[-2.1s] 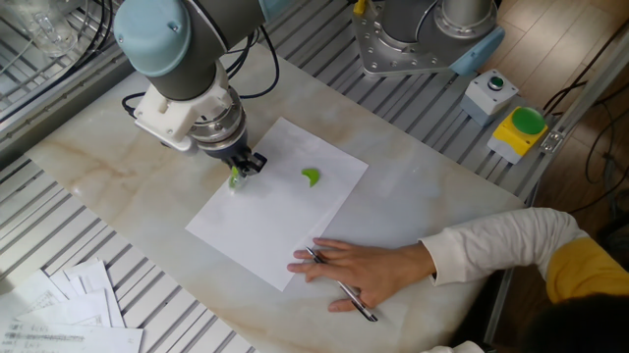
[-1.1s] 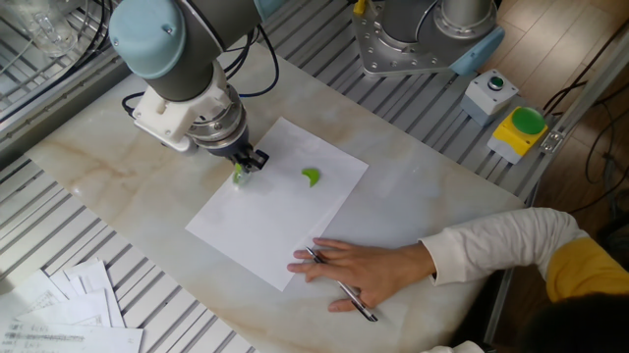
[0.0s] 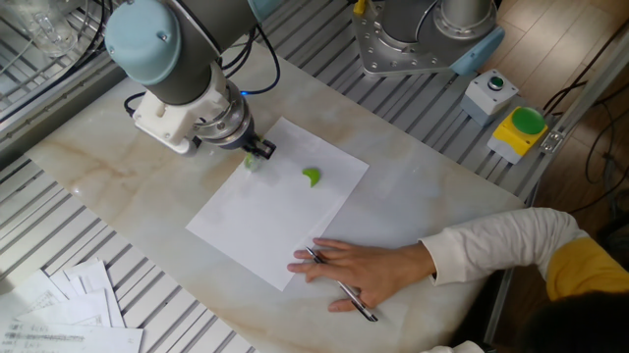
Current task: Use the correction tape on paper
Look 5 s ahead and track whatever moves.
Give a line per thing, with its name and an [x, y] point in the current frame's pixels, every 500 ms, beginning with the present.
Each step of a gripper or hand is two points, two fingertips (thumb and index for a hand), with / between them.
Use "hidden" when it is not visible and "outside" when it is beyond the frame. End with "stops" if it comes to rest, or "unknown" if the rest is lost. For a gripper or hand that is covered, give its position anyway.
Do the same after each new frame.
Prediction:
green correction tape dispenser: [253, 158] [249, 160] [246, 162] [244, 165] [243, 172] [243, 176] [242, 176] [242, 176] [242, 176] stops
gripper: [256, 152]/[256, 152] [254, 149]/[254, 149] [251, 152]/[250, 152] [248, 158]/[248, 158] [248, 165]/[248, 164] [248, 166]/[247, 166] [247, 167]/[246, 167] [246, 168]/[246, 168] [248, 168]/[248, 168] [250, 165]/[249, 165] [251, 164]/[250, 164]

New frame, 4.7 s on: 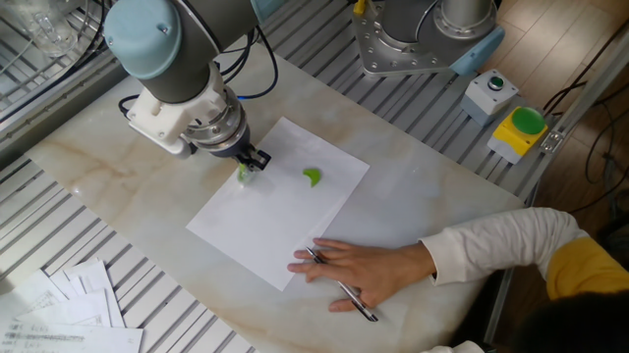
green correction tape dispenser: [246, 173] [246, 173] [246, 172] [246, 172] [248, 168] [249, 169] [240, 186] [226, 220] [220, 239] [231, 242] [236, 248]
black and silver pen: [342, 284] [342, 284] [342, 284] [342, 284] [342, 284] [342, 284] [343, 284] [343, 283] [334, 268] [291, 220] [269, 224]
human hand: [329, 307]/[288, 267] [329, 307]/[288, 267] [329, 307]/[288, 267] [329, 307]/[288, 267] [329, 307]/[288, 267] [329, 307]/[288, 266] [329, 307]/[288, 266] [330, 306]/[289, 265] [320, 293]/[281, 253] [276, 245]/[256, 213] [252, 252]/[238, 226]
gripper: [250, 164]/[250, 164] [251, 163]/[251, 163] [253, 160]/[252, 160] [254, 158]/[254, 158] [257, 157]/[256, 156] [256, 154]/[256, 154] [246, 170]/[246, 169] [234, 220]/[227, 215] [230, 238]/[220, 231] [241, 239]/[223, 228] [217, 222]/[212, 219]

